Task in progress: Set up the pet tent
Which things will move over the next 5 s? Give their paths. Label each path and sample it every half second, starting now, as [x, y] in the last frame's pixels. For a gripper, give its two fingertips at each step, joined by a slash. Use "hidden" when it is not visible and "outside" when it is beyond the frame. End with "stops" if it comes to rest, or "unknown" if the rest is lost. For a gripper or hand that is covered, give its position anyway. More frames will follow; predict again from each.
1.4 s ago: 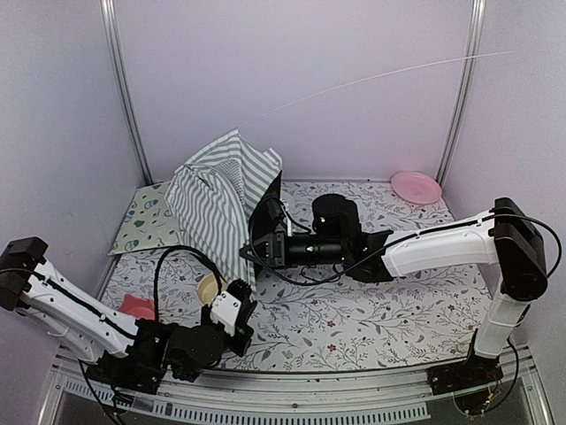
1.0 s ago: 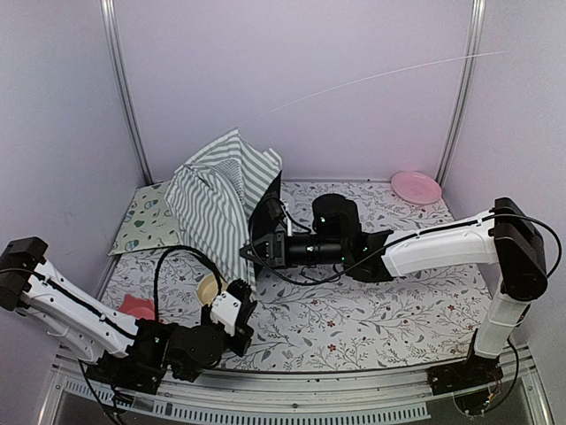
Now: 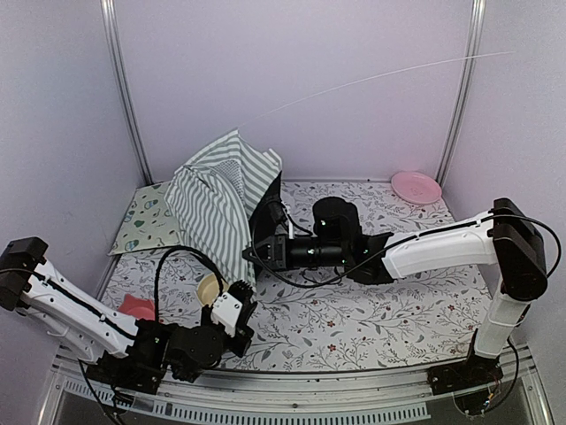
green striped pet tent: [223, 202] [223, 203] [224, 203] [224, 204] [225, 206] [225, 208] [235, 209] [247, 211] [257, 213] stops
robot's left gripper: [257, 307]/[257, 307] [257, 308]/[257, 308] [258, 309]/[258, 309] [258, 310]/[258, 310] [260, 313]/[260, 313] [260, 314]/[260, 315] stops
robot's right gripper: [246, 251]/[246, 251] [245, 253]/[245, 253] [243, 255]/[243, 255] [247, 260]/[247, 260] [247, 262]/[247, 262] [246, 263]/[246, 263] [243, 259]/[243, 259] [243, 259]/[243, 259] [245, 261]/[245, 261] stops

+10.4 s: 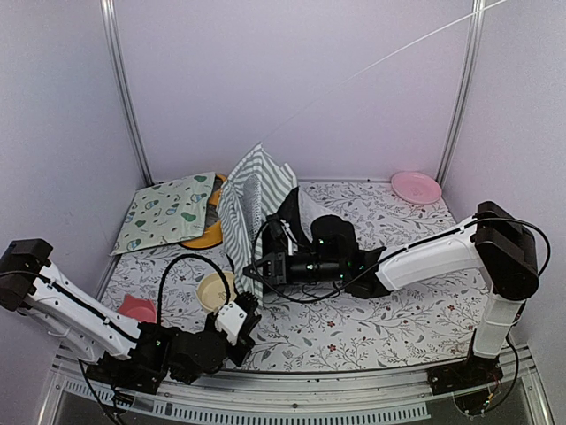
green striped pet tent: [262, 218] [262, 217] [262, 217] [263, 217] [264, 218] [266, 218] [274, 218] [282, 219] [291, 218] [311, 205] [288, 185]
robot's left gripper: [260, 320]/[260, 320] [260, 320]/[261, 320] [260, 320]/[261, 320] [260, 320]/[260, 320] [261, 320]/[261, 320] [261, 319]/[261, 320] [260, 317]/[260, 317] [262, 316]/[262, 316] [263, 314]/[263, 314] [258, 300]/[269, 308] [215, 251]/[228, 255]
robot's right gripper: [247, 268]/[247, 268] [245, 266]/[245, 266] [246, 266]/[246, 266] [247, 268]/[247, 268] [248, 270]/[248, 270] [247, 270]/[247, 270] [248, 270]/[248, 270] [251, 271]/[251, 271] [256, 269]/[256, 269] [259, 249]/[259, 249] [254, 230]/[254, 230]

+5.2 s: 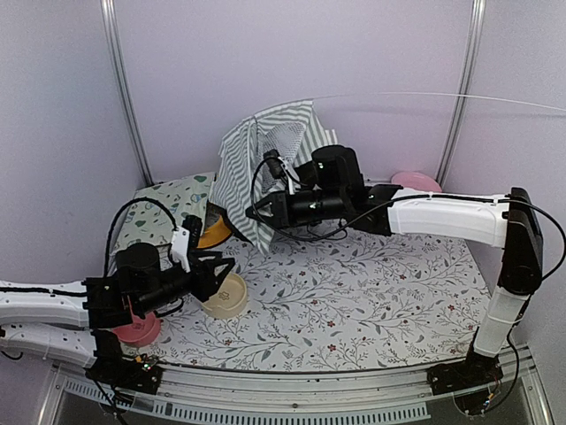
green striped pet tent: [272, 174] [265, 168] [265, 167] [266, 167] [266, 167] [267, 167] [266, 168] [267, 170] [265, 171] [285, 176] [304, 182]
robot's left gripper: [222, 255]/[234, 261] [246, 261]/[259, 273] [241, 236]/[256, 245] [252, 231]/[265, 239] [258, 233]/[260, 234] [259, 235]/[259, 236] [262, 242]/[262, 242] [265, 244]/[265, 244] [264, 249]/[264, 249] [271, 253]/[271, 253] [268, 257]/[268, 257]
robot's right gripper: [248, 213]/[248, 213] [247, 195]/[247, 195] [248, 190]/[248, 190] [247, 188]/[247, 188] [248, 188]/[248, 188] [251, 187]/[251, 187] [251, 194]/[251, 194] [253, 198]/[253, 198] [256, 198]/[256, 198] [251, 206]/[251, 206] [259, 211]/[259, 211]

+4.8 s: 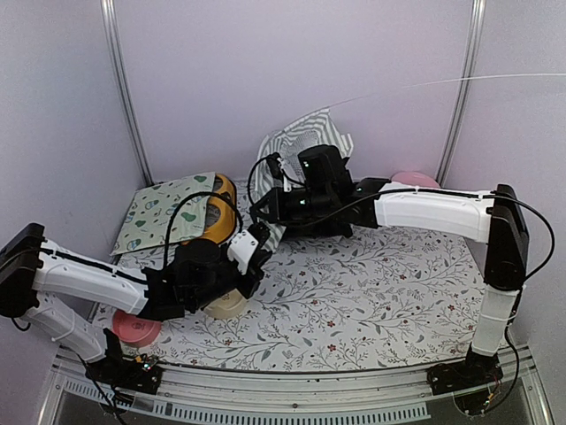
green striped pet tent: [302, 181] [306, 183] [305, 186] [300, 199] [295, 211] [300, 208] [295, 187] [265, 127] [265, 139] [277, 158] [282, 158]
robot's left gripper: [271, 255]/[271, 255] [265, 256]/[265, 256] [266, 256]/[266, 256] [239, 244]/[259, 256] [217, 199]/[238, 198] [243, 202]/[256, 199] [254, 176]/[254, 176] [228, 112]/[229, 112] [224, 114]/[225, 114] [249, 154]/[250, 154] [261, 168]/[262, 168]
robot's right gripper: [254, 209]/[254, 209] [262, 209]/[262, 209] [261, 211]/[261, 211] [258, 202]/[273, 201] [285, 180]/[309, 178] [319, 202]/[343, 200] [327, 193]/[350, 190] [324, 196]/[344, 190] [324, 220]/[342, 213] [327, 191]/[348, 186] [348, 150]/[374, 147]

